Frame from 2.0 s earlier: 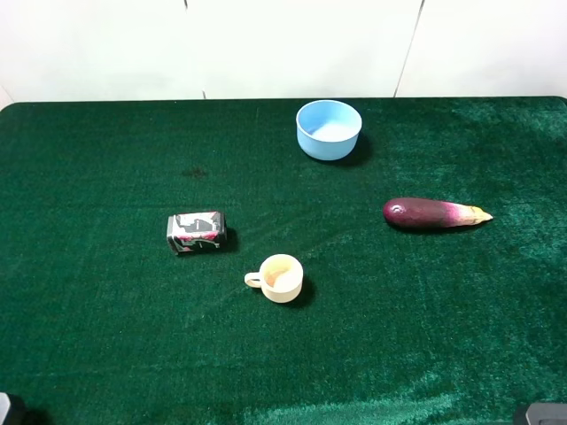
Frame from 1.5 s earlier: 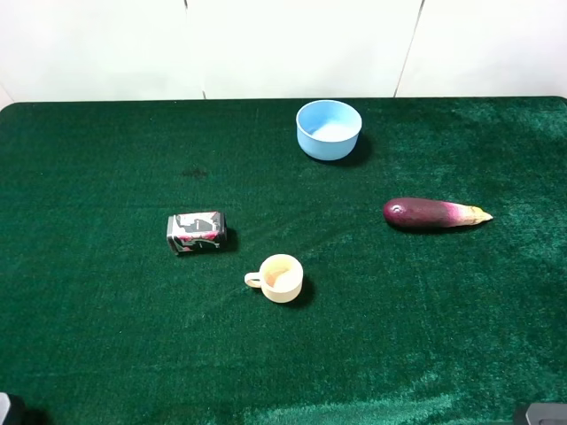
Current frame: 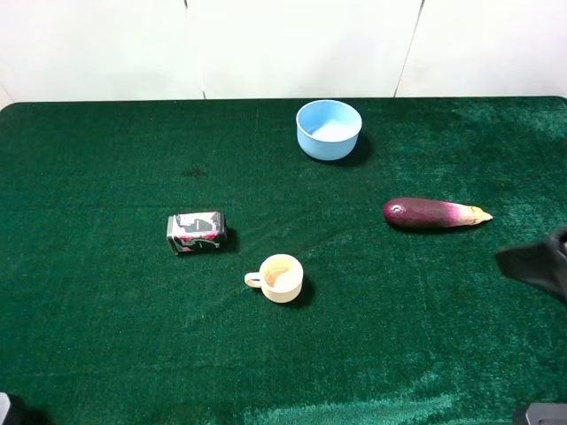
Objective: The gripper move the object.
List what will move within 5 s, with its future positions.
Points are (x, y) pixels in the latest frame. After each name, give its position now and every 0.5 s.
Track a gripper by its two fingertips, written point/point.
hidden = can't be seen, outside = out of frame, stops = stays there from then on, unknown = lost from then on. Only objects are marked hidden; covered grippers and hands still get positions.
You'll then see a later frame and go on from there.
small cream cup: (278, 278) (278, 278) (278, 278) (278, 278) (278, 278) (278, 278) (279, 279) (285, 273) (295, 263) (297, 257) (327, 230)
black robot gripper: (501, 267)/(498, 254) (432, 229)/(426, 218) (367, 218)/(359, 207) (330, 235)/(321, 225) (308, 259)/(300, 249) (290, 278)/(282, 268) (290, 283)/(282, 273) (294, 279)/(286, 270) (302, 268)/(293, 259) (306, 264)/(297, 255) (337, 236)/(328, 226)

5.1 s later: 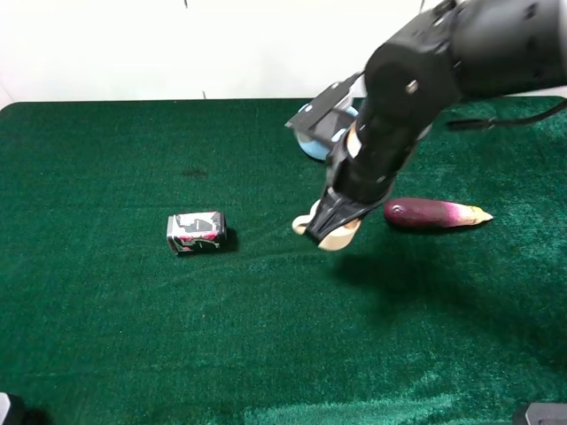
small cream cup: (332, 225) (397, 137) (432, 115) (429, 136) (425, 146) stops
black robot gripper: (343, 231)/(334, 221) (407, 139)/(401, 128) (442, 115)/(437, 106) (437, 136)/(433, 127) (432, 145)/(428, 137) (429, 147)/(425, 139) (427, 149)/(422, 142) (436, 134)/(431, 127) (459, 97)/(452, 89) (513, 90)/(505, 80) outside

